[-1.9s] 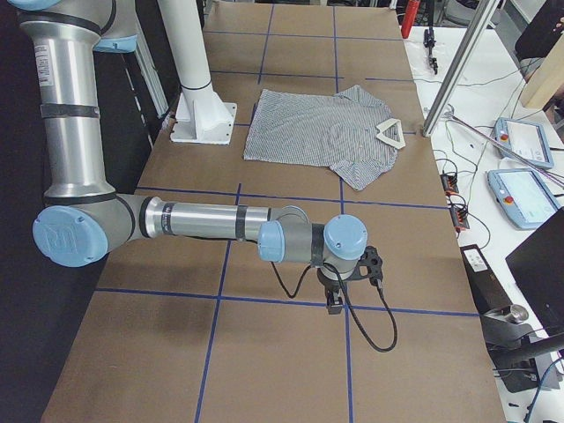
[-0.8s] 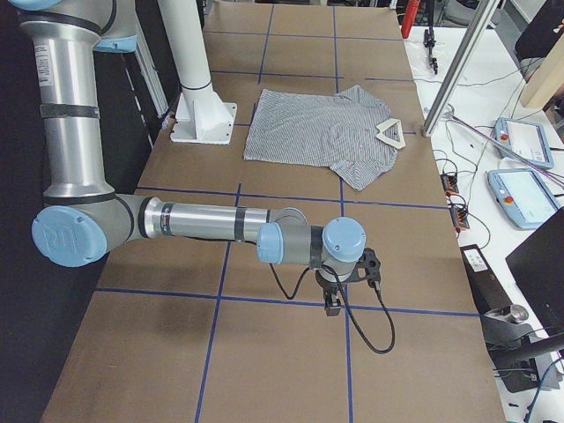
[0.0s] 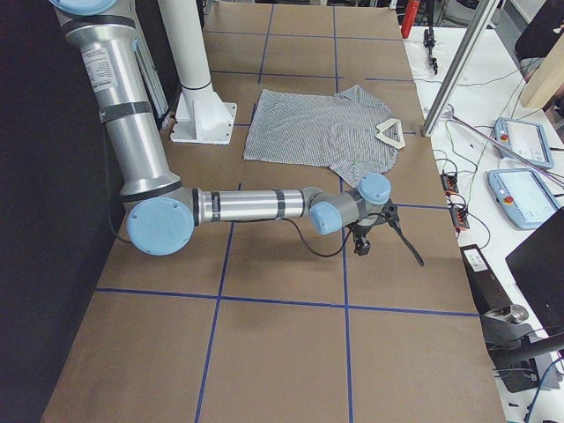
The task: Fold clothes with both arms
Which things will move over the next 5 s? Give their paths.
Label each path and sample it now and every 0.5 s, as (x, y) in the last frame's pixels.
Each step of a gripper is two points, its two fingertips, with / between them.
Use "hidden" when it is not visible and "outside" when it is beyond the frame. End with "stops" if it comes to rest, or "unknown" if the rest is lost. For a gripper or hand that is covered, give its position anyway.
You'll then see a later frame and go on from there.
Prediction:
robot's left gripper: outside outside outside outside outside outside outside outside (332, 11)/(329, 16) (353, 51)/(354, 58) (367, 72)/(370, 79)
robot's right gripper: (350, 225)/(358, 248) (366, 186)/(366, 205) (360, 180)/(357, 196) (356, 185)/(355, 191) (358, 186)/(358, 186) (362, 171)/(362, 171) (360, 140)/(360, 140) (361, 135)/(360, 141) (360, 122)/(358, 139) (354, 131)/(351, 151) (348, 135)/(344, 156)

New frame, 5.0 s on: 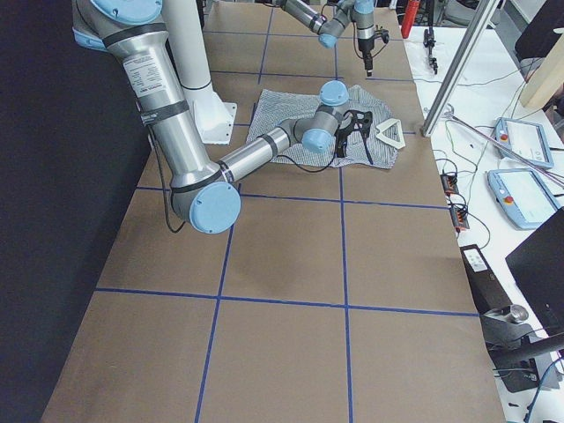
robot's left gripper: (367, 72)/(369, 79) (365, 79)/(367, 86) (361, 82)/(364, 88) (360, 83)/(361, 89) (358, 84)/(360, 89) (357, 85)/(358, 90) (356, 88)/(357, 90) (357, 88)/(357, 89) (359, 99)/(359, 99) (364, 102)/(364, 103) (363, 102)/(364, 105)

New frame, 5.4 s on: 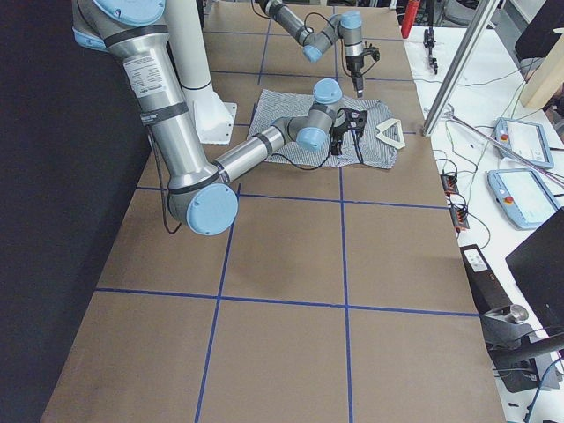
robot's left gripper: (357, 93)/(360, 100) (334, 86)/(335, 90) (321, 80)/(323, 83) (321, 80)/(322, 82) (321, 80)/(322, 82) (320, 80)/(322, 83) (320, 80)/(322, 83) (320, 80)/(322, 83) (320, 80)/(322, 82) (299, 83)/(301, 87) (276, 84)/(279, 91)
robot's right gripper: (346, 133)/(341, 154) (312, 126)/(302, 144) (268, 134)/(254, 148) (252, 146)/(238, 156) (258, 149)/(245, 158) (258, 148)/(247, 158) (256, 152)/(246, 160) (254, 153)/(246, 160) (249, 155)/(249, 155) (248, 147)/(248, 147) (249, 146)/(249, 146)

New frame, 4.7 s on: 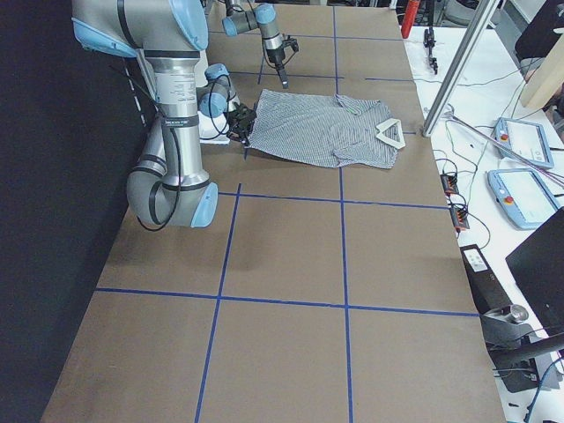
striped polo shirt: (323, 130) (323, 130) (323, 130) (323, 130) (323, 130) (323, 130) (320, 128) (319, 128) (329, 129) (338, 130) (344, 130)
robot's left gripper: (286, 84)/(289, 89) (274, 84)/(276, 91) (267, 87)/(269, 94) (267, 88)/(268, 95) (267, 89)/(268, 95) (267, 92)/(268, 94) (262, 90)/(262, 90) (250, 81)/(250, 81) (284, 77)/(284, 77) (332, 78)/(332, 78) (351, 86)/(351, 86)
robot's right gripper: (248, 146)/(248, 146) (249, 146)/(249, 146) (249, 146)/(249, 147) (249, 146)/(249, 147) (249, 147)/(249, 147) (249, 147)/(249, 147) (249, 145)/(249, 145) (246, 137)/(245, 137) (286, 129)/(286, 129) (338, 140)/(338, 140) (371, 154)/(370, 155)

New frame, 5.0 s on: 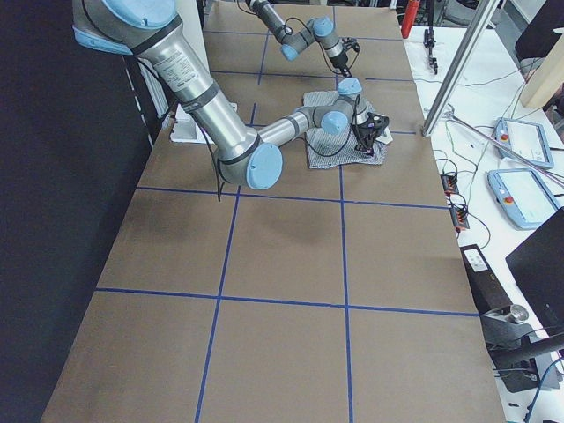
robot's right gripper: (370, 154)/(369, 154) (378, 155)/(378, 156) (379, 155)/(378, 156) (381, 140)/(372, 153) (356, 136)/(342, 152) (327, 149)/(316, 159) (327, 159)/(318, 168) (327, 157)/(317, 167) (325, 159)/(314, 169) stops

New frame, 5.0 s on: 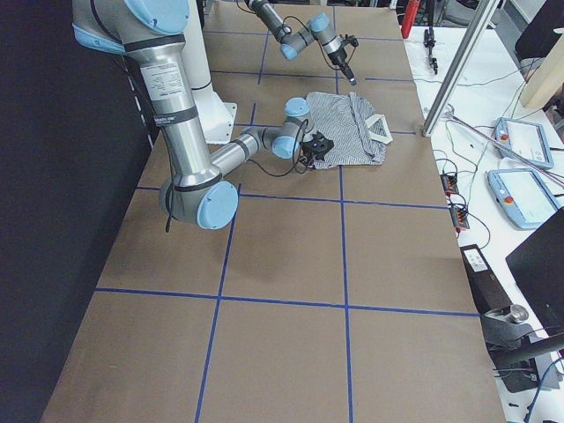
striped polo shirt: (345, 130) (345, 130) (345, 130) (345, 130) (322, 138) (298, 146) (273, 155) (269, 156) stops
robot's left gripper: (351, 83)/(354, 86) (351, 83)/(354, 87) (351, 83)/(354, 87) (351, 83)/(354, 86) (351, 83)/(355, 86) (350, 81)/(353, 83) (325, 87)/(328, 86) (300, 94)/(305, 92) (292, 94)/(298, 96) (285, 94)/(289, 98) (282, 102)/(285, 109)
robot's right gripper: (323, 161)/(314, 169) (323, 161)/(313, 170) (321, 163)/(312, 171) (317, 164)/(316, 165) (311, 162)/(310, 162) (261, 160)/(260, 161) (214, 150)/(212, 152) (241, 151)/(228, 160) (274, 136)/(258, 151) (296, 125)/(282, 142) (308, 126)/(293, 143)

